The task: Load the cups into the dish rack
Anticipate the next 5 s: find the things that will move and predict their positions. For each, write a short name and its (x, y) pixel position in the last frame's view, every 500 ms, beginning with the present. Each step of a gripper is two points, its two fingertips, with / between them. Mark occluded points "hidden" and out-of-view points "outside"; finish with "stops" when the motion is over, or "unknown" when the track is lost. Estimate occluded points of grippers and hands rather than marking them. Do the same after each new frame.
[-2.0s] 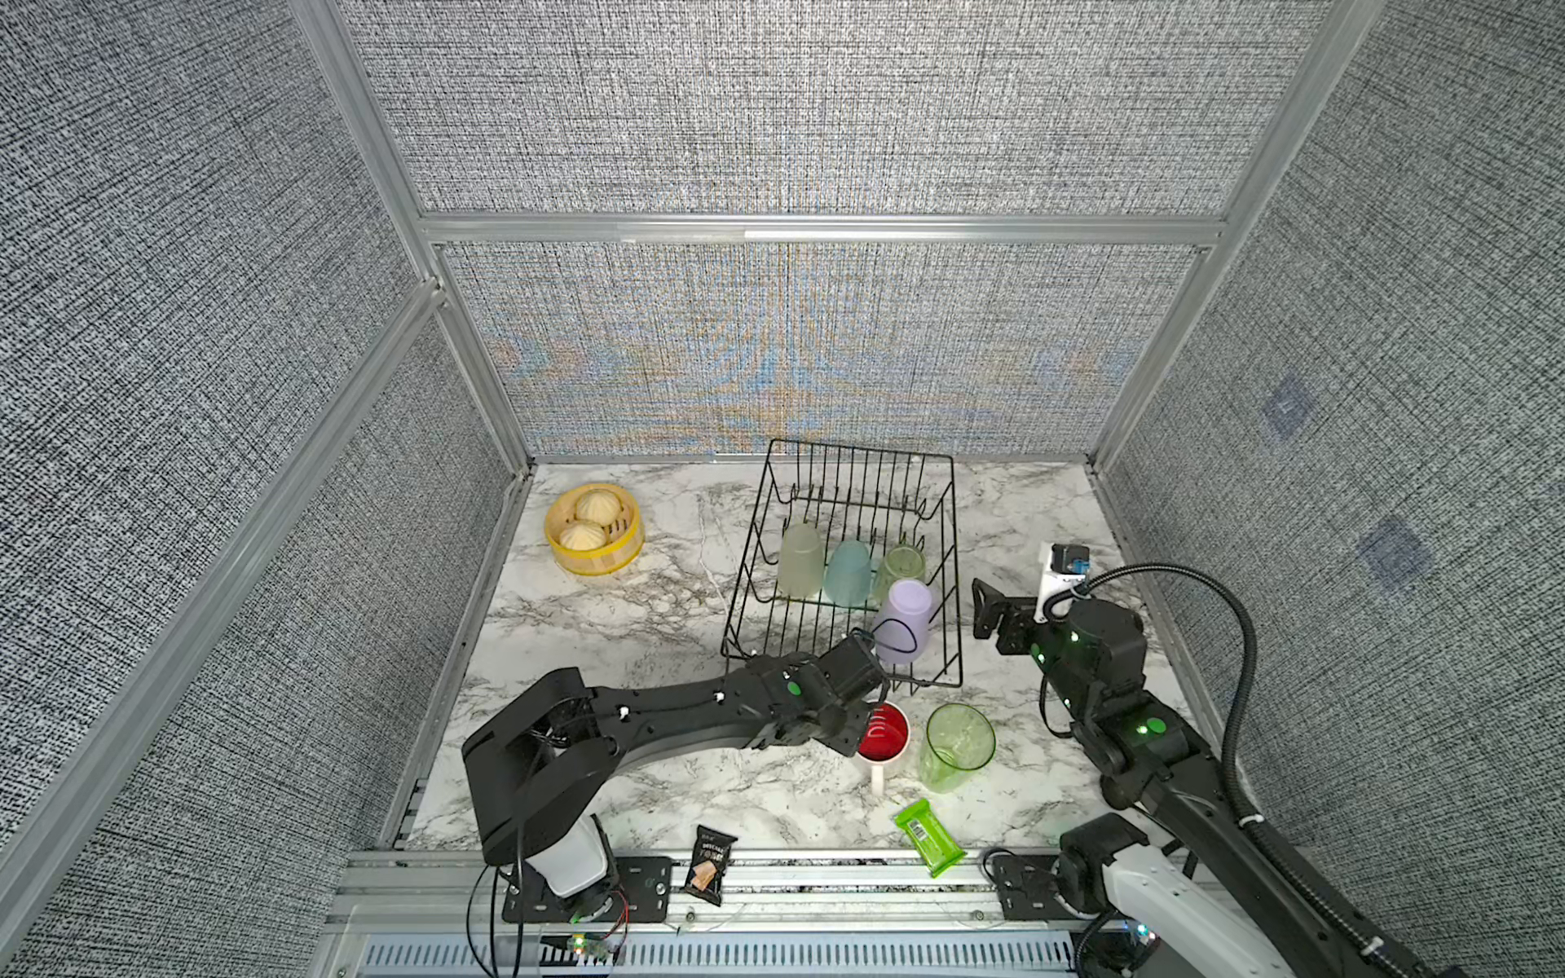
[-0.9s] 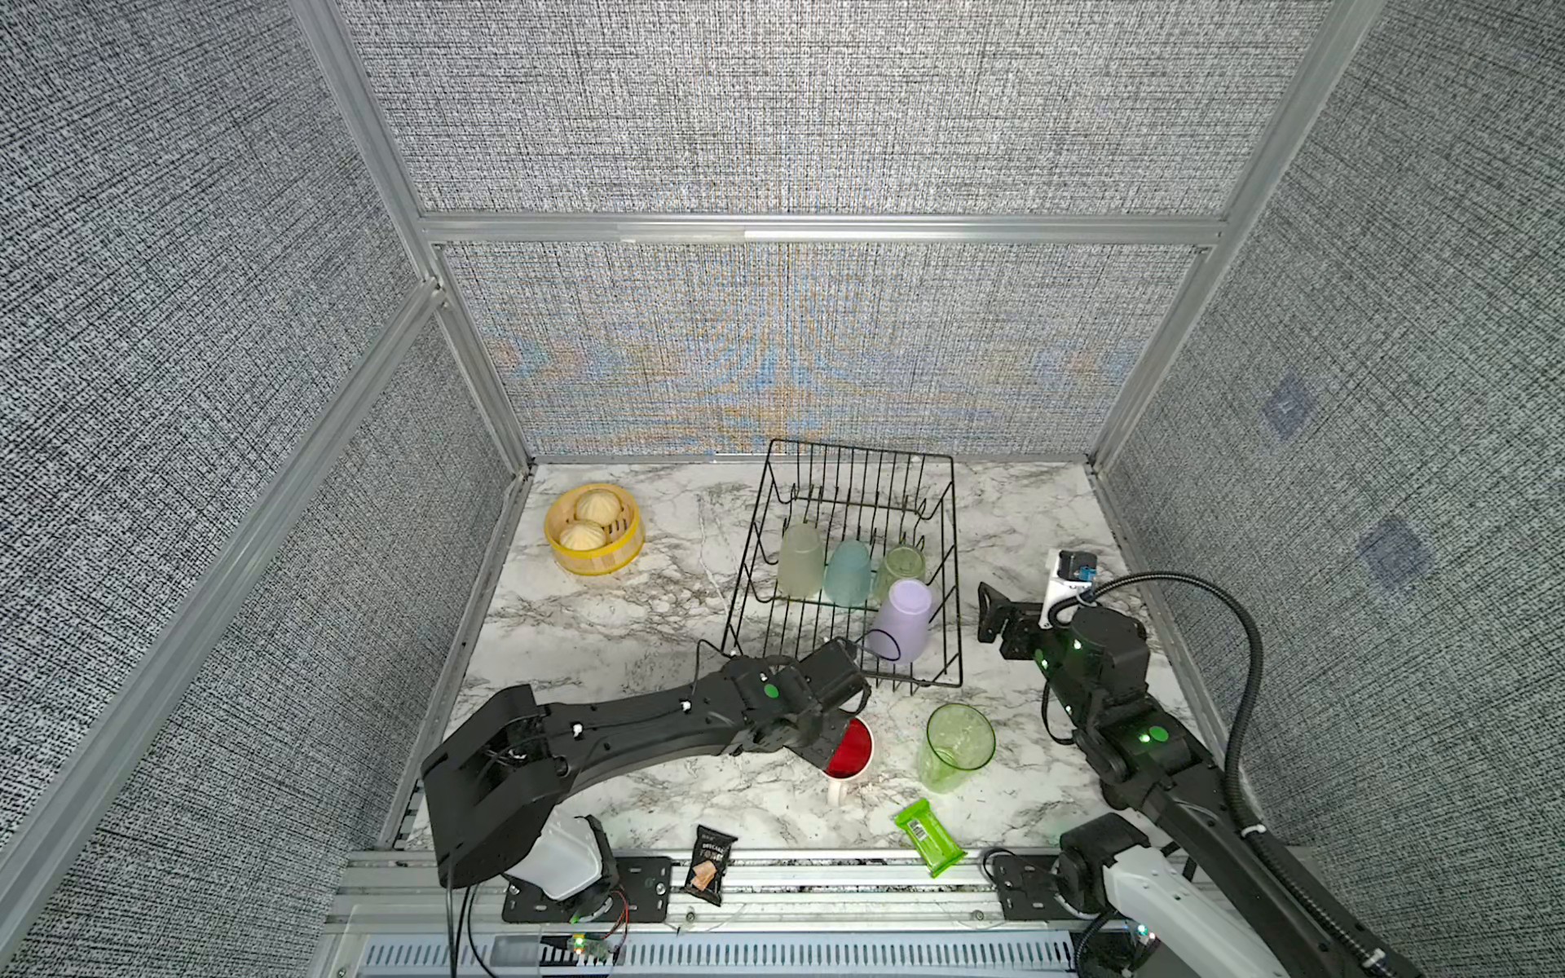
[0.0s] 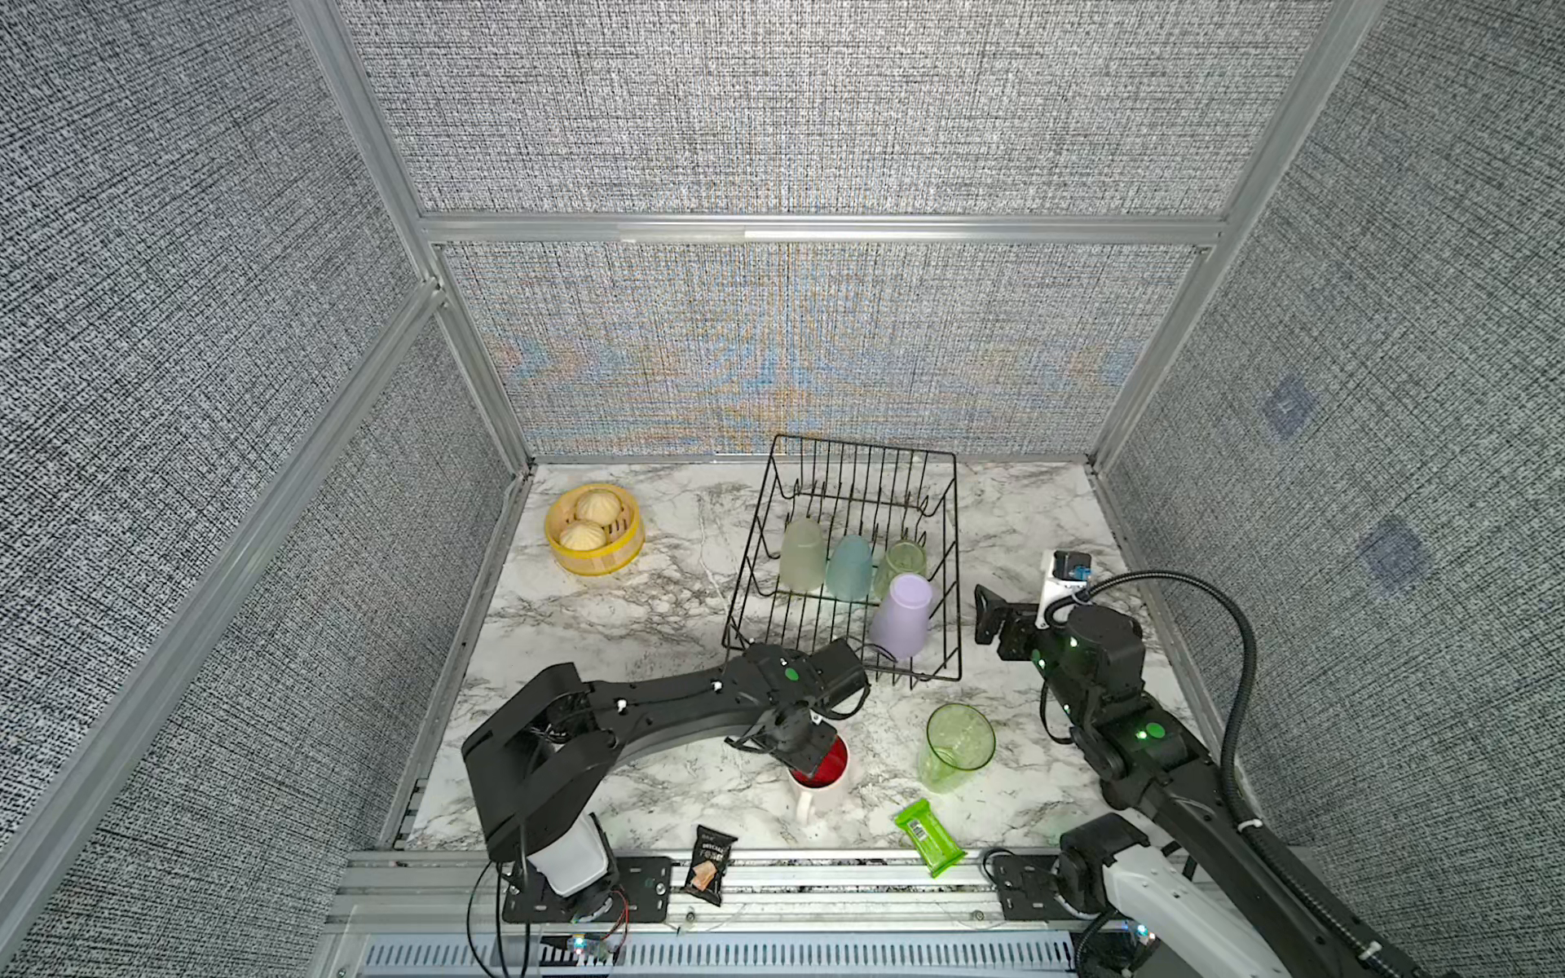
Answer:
white mug with red interior: (819, 765) (801, 720) (785, 647) (804, 578) (831, 565) (836, 564) (841, 568) (838, 574) (829, 593) (836, 609) (844, 619)
robot's left gripper: (796, 752)/(801, 755) (787, 723)/(792, 726) (749, 624)/(755, 625) (788, 565)/(792, 566) (818, 554)/(822, 554) (821, 549)/(824, 550) (772, 563)/(787, 565) (646, 603)/(706, 582) (606, 635)/(668, 608) stops
robot's right gripper: (978, 588)/(1044, 590) (978, 584)/(1044, 586) (933, 583)/(977, 567) (896, 583)/(896, 579) (848, 552)/(833, 574) (831, 546)/(815, 565) (836, 552)/(842, 561) (810, 582)/(851, 566) (794, 612)/(839, 582) (805, 611)/(851, 584) (812, 614)/(860, 594)

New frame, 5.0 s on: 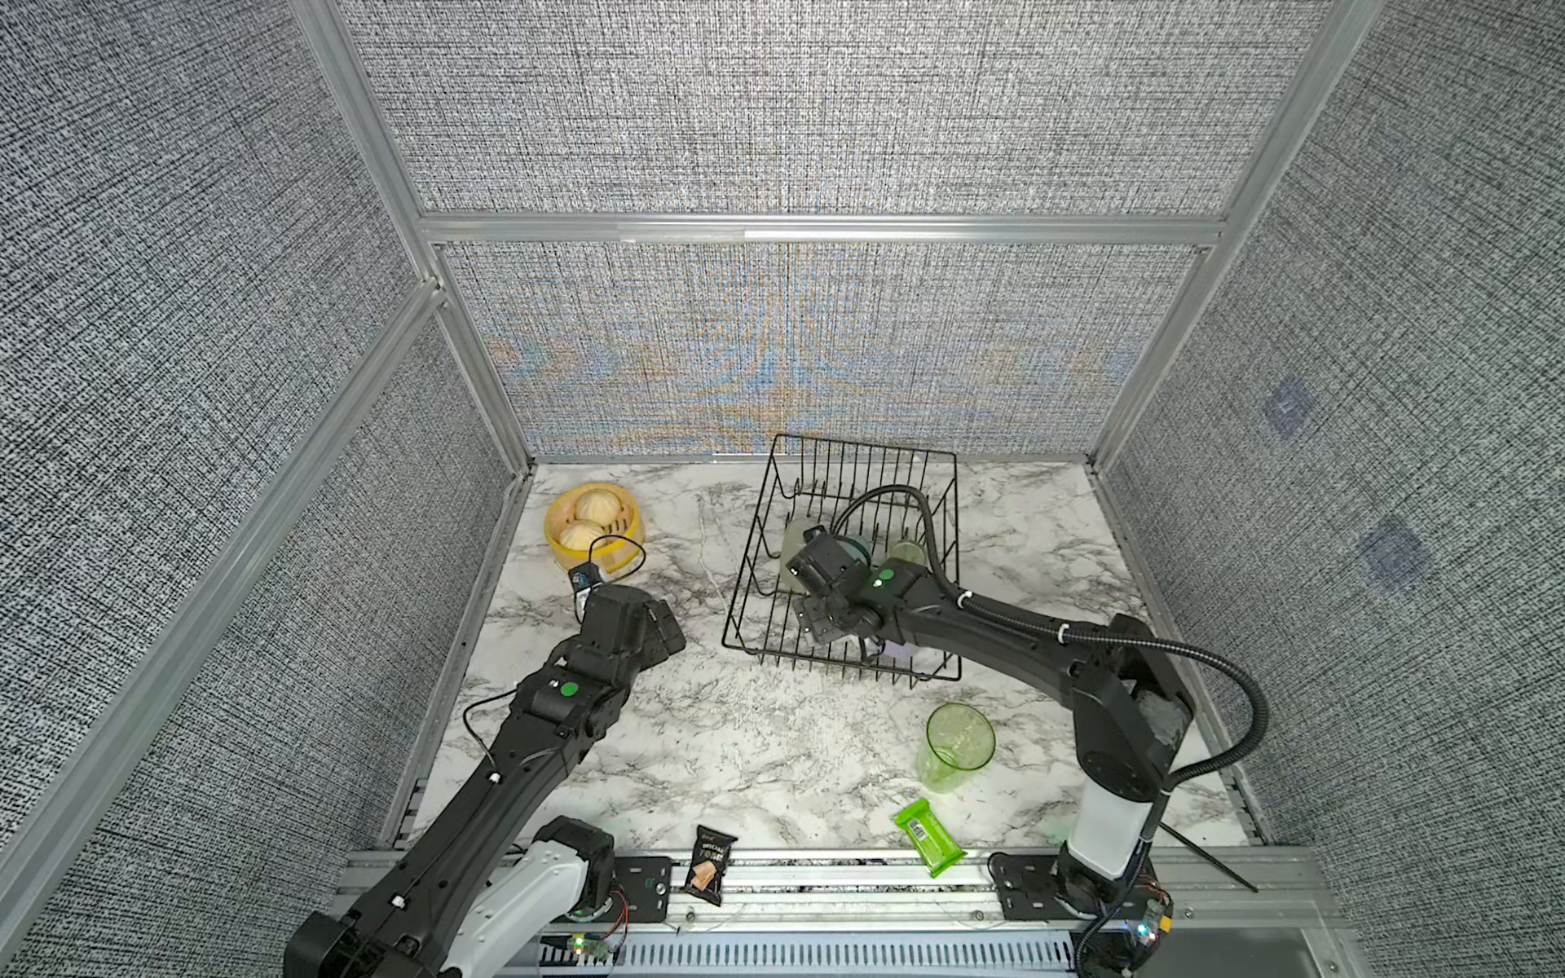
robot's left gripper: (602, 641)/(664, 614) (600, 640)/(662, 612) (600, 638)/(663, 611) (600, 638)/(662, 610) (598, 640)/(661, 612) (611, 628)/(673, 605) (718, 607)/(775, 616) (813, 630)/(866, 664) (889, 675)/(938, 723) (919, 709)/(949, 742) (925, 730)/(928, 733)
robot's right gripper: (812, 614)/(861, 594) (818, 619)/(865, 595) (822, 620)/(868, 596) (822, 624)/(871, 599) (820, 617)/(872, 592) (835, 595)/(894, 570) (940, 599)/(1010, 586) (1002, 601)/(1061, 623) (1005, 625)/(1050, 662) stops

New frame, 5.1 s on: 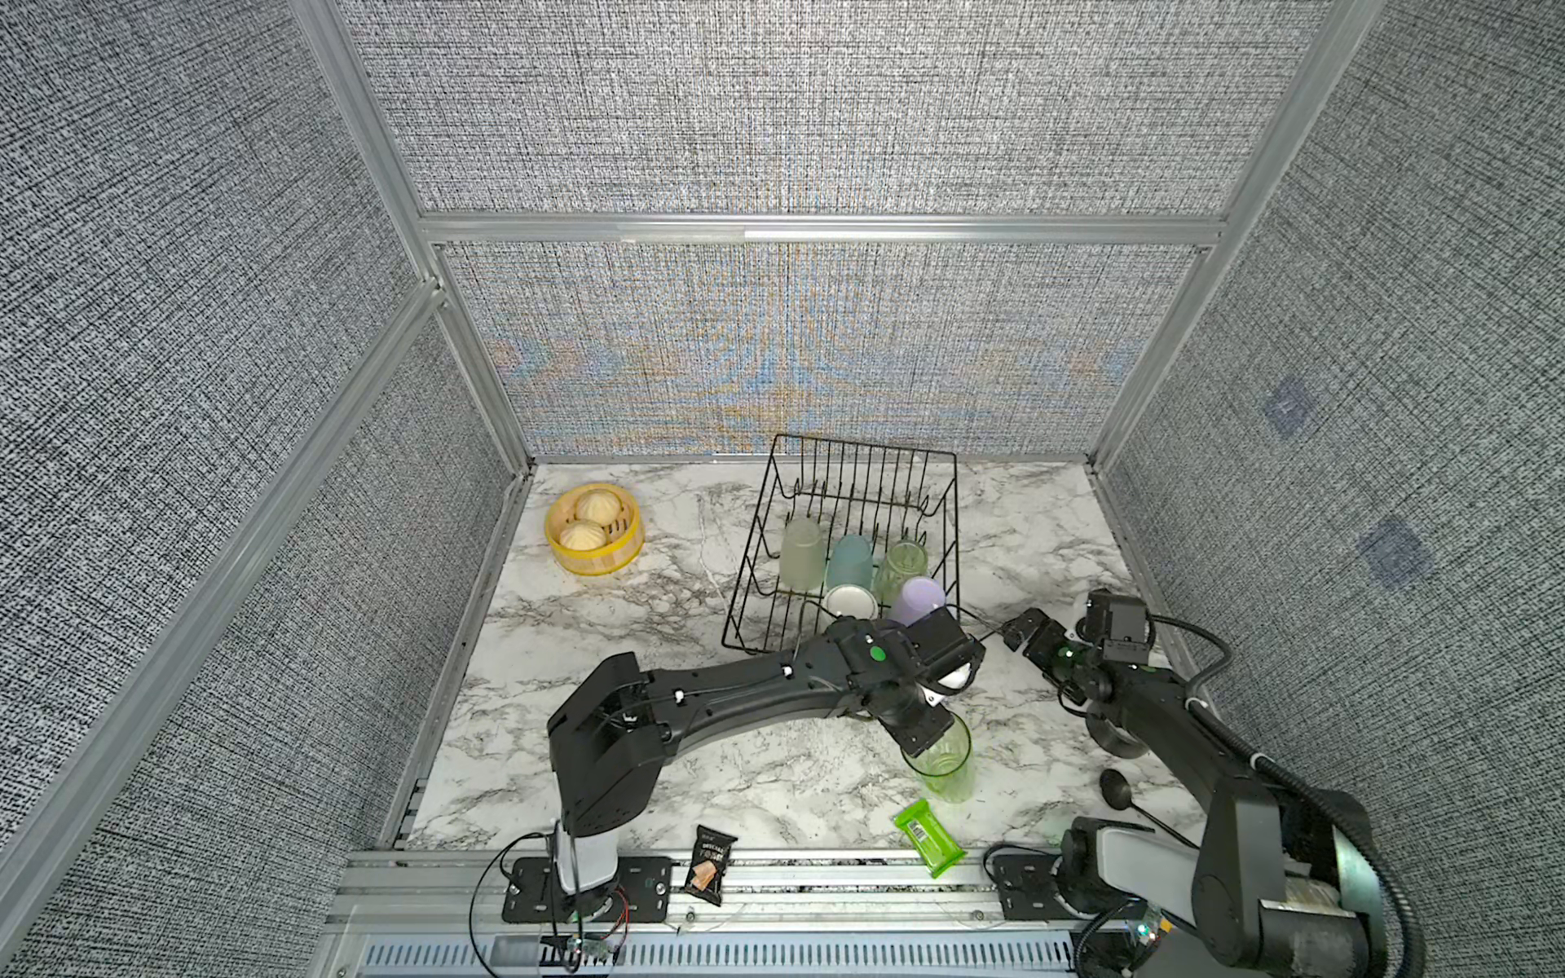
tall translucent green cup: (942, 756) (906, 690) (858, 620) (843, 586) (840, 570) (838, 573) (834, 575) (819, 575) (798, 584) (779, 600) (781, 601)
robot's left gripper: (923, 726)/(926, 729) (885, 671)/(889, 674) (826, 606)/(829, 607) (800, 576)/(802, 576) (806, 575)/(807, 574) (803, 581)/(805, 580) (807, 580)/(808, 579) (772, 576)/(785, 569) (666, 606)/(697, 588) (605, 645)/(656, 612) (599, 658)/(656, 621)
robot's right gripper: (1004, 627)/(1047, 665) (1001, 603)/(1043, 637) (959, 577)/(984, 580) (910, 574)/(906, 586) (893, 560)/(889, 574) (885, 566)/(887, 585) (863, 550)/(852, 564) (853, 547)/(848, 559) (806, 552)/(827, 551) (772, 579)/(803, 561) (766, 581)/(797, 558)

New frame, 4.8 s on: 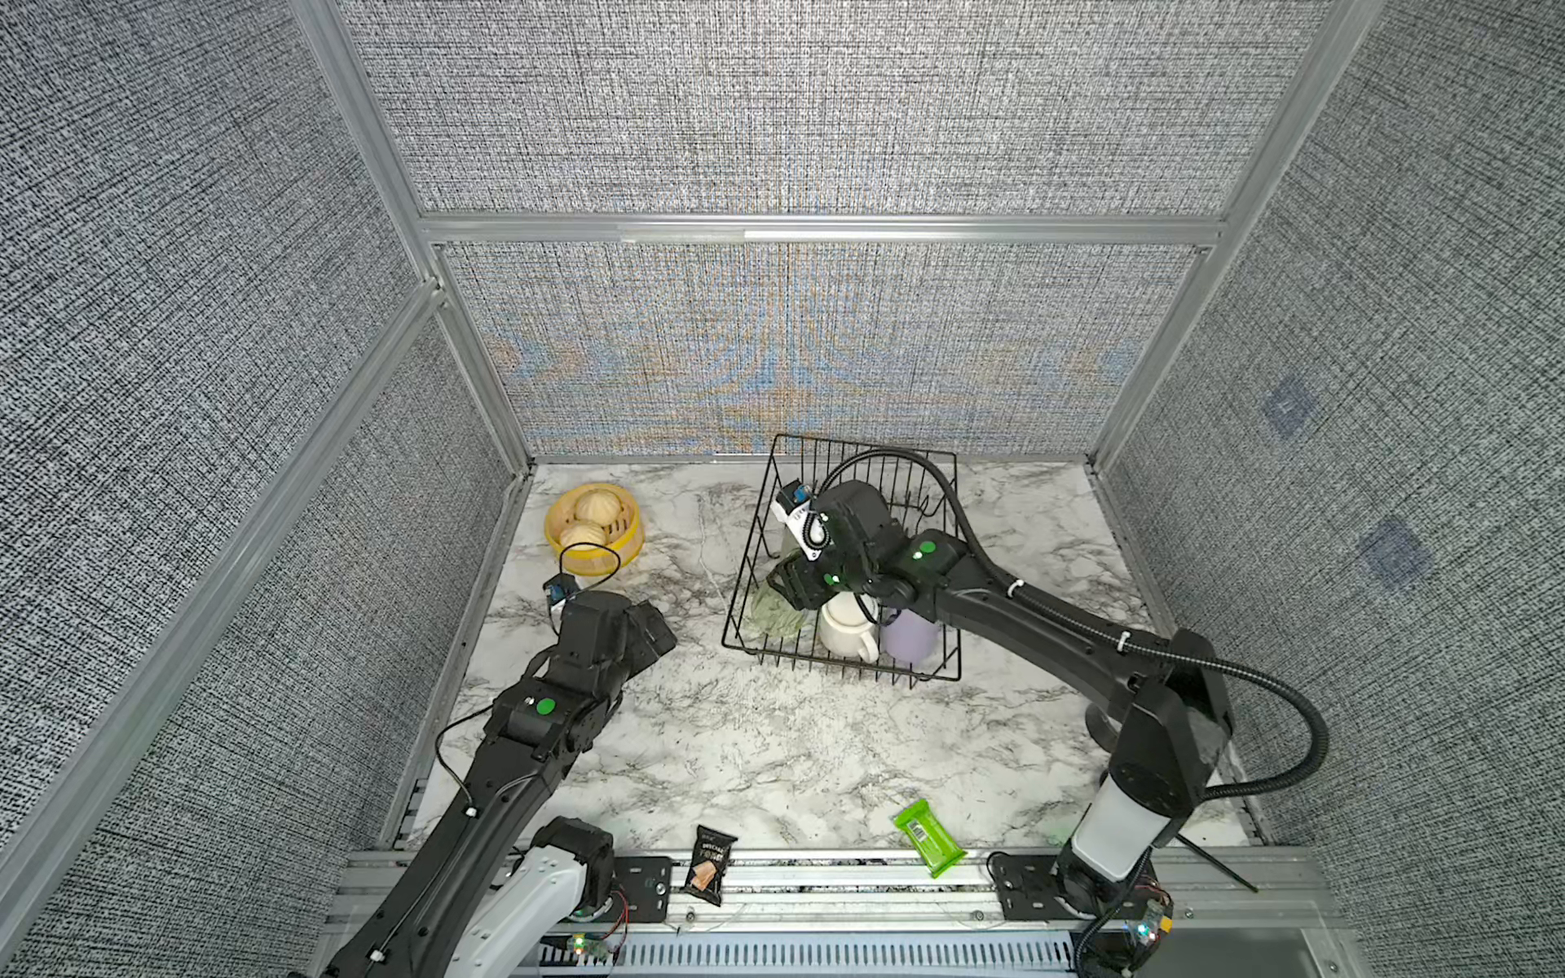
robot's left gripper: (600, 651)/(657, 614) (597, 661)/(655, 624) (596, 662)/(654, 625) (599, 660)/(657, 624) (604, 658)/(662, 624) (595, 636)/(660, 610) (598, 621)/(665, 604) (581, 617)/(651, 614) (587, 602)/(652, 612) (573, 592)/(637, 595) (571, 591)/(632, 587)
robot's right gripper: (771, 578)/(802, 557) (764, 586)/(794, 560) (761, 585)/(790, 559) (768, 592)/(801, 563) (767, 591)/(802, 563) (798, 558)/(847, 528) (948, 566)/(1010, 552) (1001, 603)/(1068, 606) (982, 604)/(1043, 603) (990, 589)/(1051, 592) (990, 592)/(1051, 595)

